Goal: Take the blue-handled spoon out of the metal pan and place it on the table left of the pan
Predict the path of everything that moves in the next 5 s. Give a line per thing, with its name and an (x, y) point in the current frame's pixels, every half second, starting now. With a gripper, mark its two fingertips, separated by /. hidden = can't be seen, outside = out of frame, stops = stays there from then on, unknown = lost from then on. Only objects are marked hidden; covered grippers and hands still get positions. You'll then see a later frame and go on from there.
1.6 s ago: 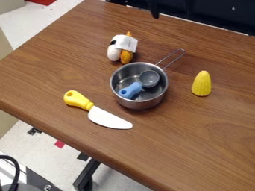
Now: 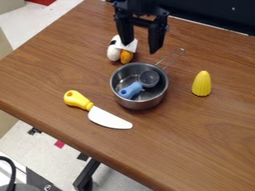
blue-handled spoon: (139, 85) (139, 85) (139, 85) (139, 85) (139, 85) (140, 85) (140, 85) (142, 79) (142, 65) (133, 42) (117, 30)
metal pan: (140, 84) (140, 84) (140, 84) (140, 84) (140, 84) (140, 84) (140, 85) (144, 83) (147, 83) stops
black robot gripper: (127, 45)/(153, 53) (122, 57)/(147, 67) (116, 70)/(140, 82) (121, 75)/(145, 88) (125, 79)/(149, 93) (125, 85)/(147, 97) (131, 89)/(145, 95) (134, 84)/(146, 90) (134, 70)/(146, 77) (125, 46)/(136, 53) (107, 33)/(118, 39)

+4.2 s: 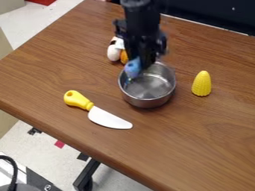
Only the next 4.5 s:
blue-handled spoon: (142, 56) (128, 33) (109, 31) (96, 42) (90, 56) (89, 65) stops
black robot gripper: (134, 62)/(146, 69) (118, 36)/(129, 43) (99, 34)/(109, 41) (86, 46)/(95, 52) (80, 59)/(89, 66) (78, 66)/(93, 72) (76, 66)/(96, 73) (79, 42)/(102, 45) (105, 23)/(132, 22) (127, 15)/(157, 12)

